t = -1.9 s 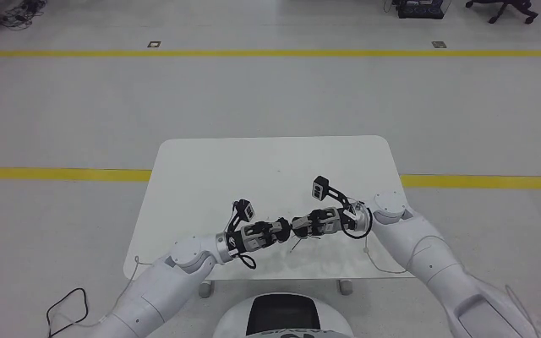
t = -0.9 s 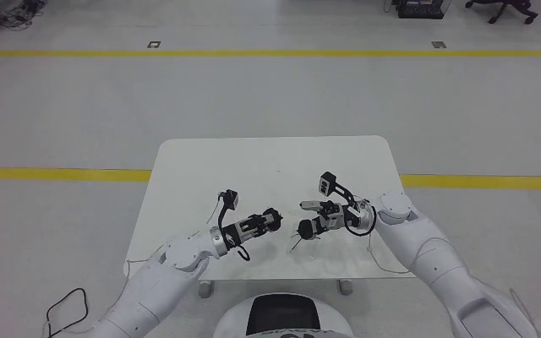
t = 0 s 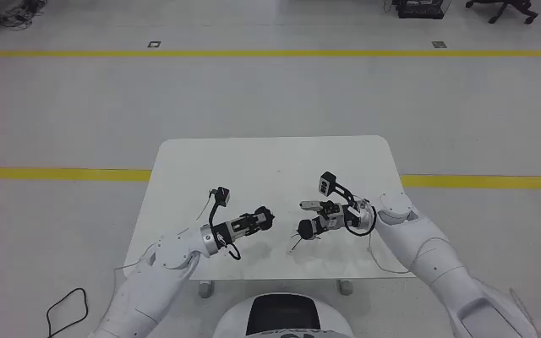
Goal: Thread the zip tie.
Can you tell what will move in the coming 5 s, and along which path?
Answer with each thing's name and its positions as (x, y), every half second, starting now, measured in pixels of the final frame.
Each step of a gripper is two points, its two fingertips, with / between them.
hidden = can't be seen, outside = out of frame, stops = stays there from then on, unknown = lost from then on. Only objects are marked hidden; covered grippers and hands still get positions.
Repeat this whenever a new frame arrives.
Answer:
robot's right gripper: (302, 202)/(299, 232) (292, 227)/(316, 232) (294, 235)/(320, 230) (311, 254)/(332, 222) (311, 252)/(331, 219) (318, 252)/(329, 210) (318, 256)/(326, 213) (317, 256)/(322, 212) (310, 251)/(315, 220) (305, 246)/(308, 226) (303, 246)/(306, 230)

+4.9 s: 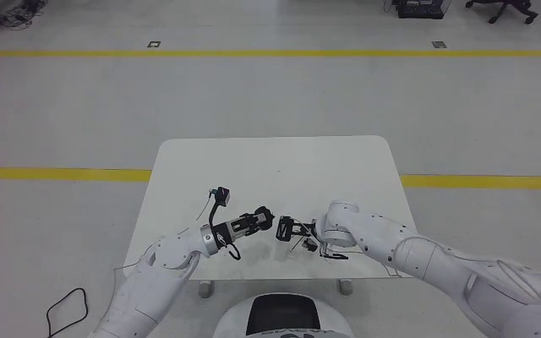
robot's right gripper: (303, 247)/(306, 230) (306, 245)/(307, 235) (306, 244)/(307, 237) (306, 242)/(306, 242) (308, 247)/(310, 236) (306, 250)/(307, 242) (309, 247)/(311, 239) (311, 248)/(312, 241) (312, 243)/(312, 243) (316, 240)/(316, 240) (321, 239)/(321, 239)

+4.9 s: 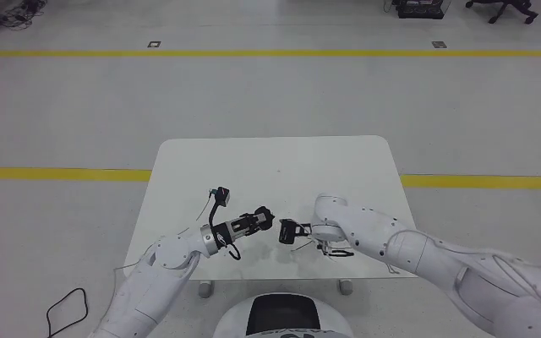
robot's right gripper: (320, 240)/(320, 239) (322, 236)/(322, 235) (324, 232)/(324, 231) (314, 232)/(314, 231) (310, 233)/(310, 233) (305, 236)/(306, 236) (311, 241)/(311, 241) (310, 242)/(310, 242) (311, 244)/(311, 244) (308, 243)/(308, 243) (306, 240)/(306, 240)

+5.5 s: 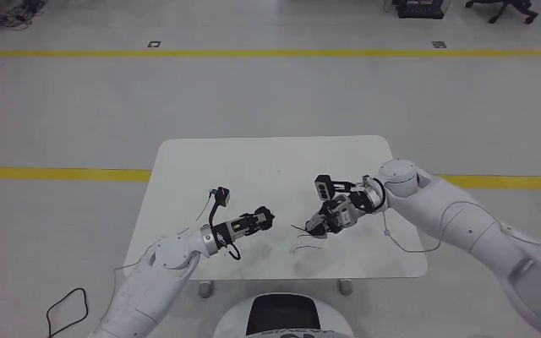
black zip tie: (265, 219) (268, 222) (271, 224) stops
robot's left gripper: (271, 214)/(271, 214) (273, 215)/(273, 215) (278, 221)/(278, 221) stops

